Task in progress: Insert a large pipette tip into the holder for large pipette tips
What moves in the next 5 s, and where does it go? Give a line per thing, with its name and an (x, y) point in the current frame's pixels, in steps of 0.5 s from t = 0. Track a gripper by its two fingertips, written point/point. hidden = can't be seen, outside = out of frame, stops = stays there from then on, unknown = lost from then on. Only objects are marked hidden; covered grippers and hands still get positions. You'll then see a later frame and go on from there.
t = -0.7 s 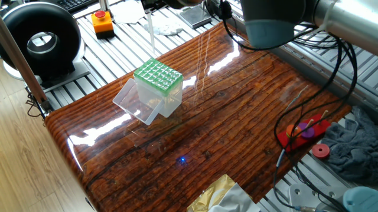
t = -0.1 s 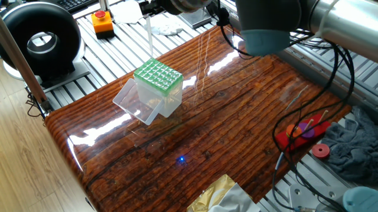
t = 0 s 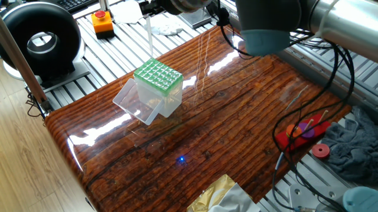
large clear pipette tip: (149, 35) (145, 38) (144, 42) (144, 44) (144, 47) (145, 51) (151, 75) stops
gripper: (148, 10)/(148, 10) (144, 14)/(144, 14) (142, 17)/(143, 17) (142, 19)/(143, 19) (142, 21)/(142, 21) (143, 27)/(143, 27) (142, 39)/(154, 35) (142, 51)/(158, 44) (151, 50)/(164, 44) (168, 38)/(178, 29) (181, 35)/(189, 26)

